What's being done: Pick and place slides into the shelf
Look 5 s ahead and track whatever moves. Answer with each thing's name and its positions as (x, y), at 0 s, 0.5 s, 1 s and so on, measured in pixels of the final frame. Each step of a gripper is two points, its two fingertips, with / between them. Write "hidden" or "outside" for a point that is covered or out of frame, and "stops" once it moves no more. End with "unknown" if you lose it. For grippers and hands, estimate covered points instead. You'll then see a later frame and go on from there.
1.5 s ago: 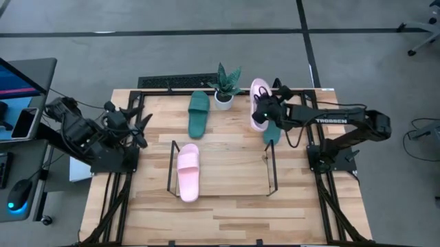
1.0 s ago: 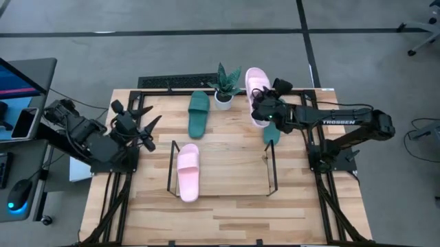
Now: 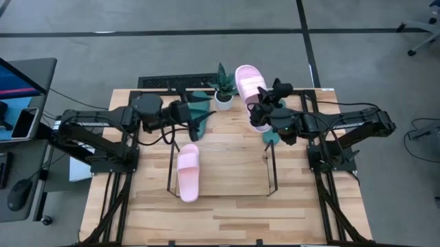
pink slide sandal: (254, 97) (254, 99) (254, 101) (252, 103) (249, 106) (248, 107) (247, 108) (247, 108) (247, 108) (245, 110) (240, 112)
robot's left gripper: (213, 99)/(216, 110) (223, 73)/(226, 84) (227, 72)/(228, 79) (231, 71)/(232, 77) (233, 74)/(234, 79) (233, 78)/(234, 83) (232, 79)/(233, 85) (234, 82)/(234, 88) (235, 85)/(235, 86) stops
robot's right gripper: (259, 87)/(259, 87) (258, 91)/(258, 91) (258, 93)/(258, 93) (256, 95)/(256, 95) (253, 97)/(253, 97) (253, 97)/(253, 97) (252, 100)/(252, 100) (252, 98)/(252, 98) (252, 98)/(252, 98) (249, 102)/(251, 98) (250, 108)/(252, 100)

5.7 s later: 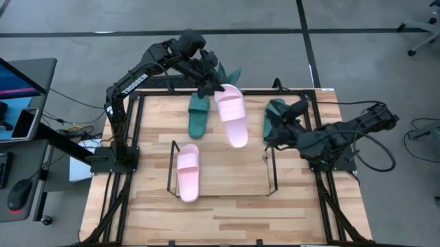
pink slide sandal: (232, 115) (219, 127) (210, 154) (216, 166) (222, 167) (219, 166) (215, 165) (213, 165) (210, 167) stops
robot's left gripper: (224, 89)/(224, 90) (212, 98)/(212, 99) (208, 126)/(207, 127) (218, 137)/(217, 137) (222, 139)/(222, 139) (218, 138)/(217, 138) (214, 135)/(214, 135) (213, 138)/(212, 138) (209, 140)/(209, 141) stops
robot's right gripper: (267, 108)/(272, 100) (285, 97)/(292, 89) (290, 94)/(296, 86) (291, 93)/(297, 86) (292, 92)/(298, 86) (292, 92)/(298, 85) (292, 91)/(299, 85) (293, 86)/(300, 80) stops

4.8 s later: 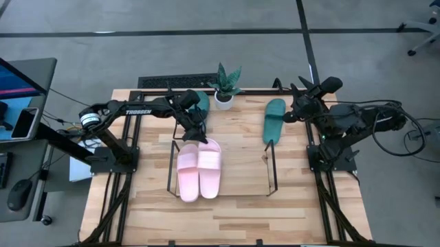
robot's left gripper: (208, 141)/(208, 142) (207, 141)/(207, 143) (207, 143)/(207, 144) (206, 142)/(206, 144) (206, 141)/(206, 143) (206, 141)/(205, 143) (205, 137)/(203, 144) (204, 124)/(203, 132) (206, 102)/(205, 111) (180, 107)/(176, 119) (176, 139)/(175, 148)

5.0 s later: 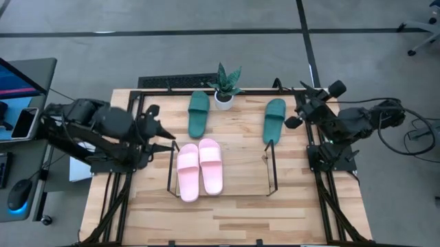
robot's left gripper: (176, 139)/(175, 148) (160, 135)/(160, 135) (153, 136)/(153, 136) (148, 136)/(148, 136) (149, 141)/(149, 141) (147, 146)/(147, 146) stops
robot's right gripper: (293, 88)/(300, 82) (291, 109)/(297, 103) (286, 125)/(289, 120) (254, 141)/(254, 141) (243, 163)/(243, 163) (241, 166)/(241, 166) (238, 163)/(238, 163) (231, 159)/(231, 159) (230, 161)/(230, 161) (233, 166)/(233, 166) (229, 170)/(229, 170)

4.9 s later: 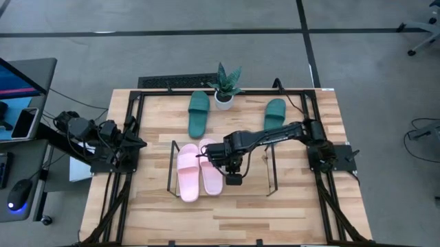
robot's right gripper: (231, 170)/(231, 170) (227, 167)/(227, 167) (226, 159)/(226, 159) (224, 163)/(224, 163) (222, 166)/(222, 166) (221, 168)/(221, 168) (221, 170)/(221, 170) (212, 170)/(212, 170) (214, 179)/(214, 179) (216, 176)/(216, 176) (216, 142)/(216, 142)

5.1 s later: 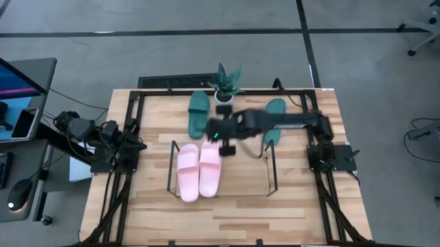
robot's left gripper: (147, 148)/(147, 148) (148, 140)/(148, 140) (146, 128)/(146, 128) (149, 124)/(149, 124) (155, 123)/(155, 123) (155, 126)/(155, 126) (156, 128)/(156, 128) (156, 128)/(156, 128) (153, 125)/(153, 125) (152, 124)/(152, 124) (150, 121)/(150, 121)
robot's right gripper: (217, 130)/(217, 130) (252, 73)/(252, 73) (278, 73)/(278, 73) (296, 88)/(296, 88) (299, 103)/(299, 103) (295, 118)/(298, 117) (287, 121)/(295, 119) (285, 123)/(291, 118) (290, 112)/(297, 108) (316, 83)/(321, 82) (297, 98)/(301, 99)

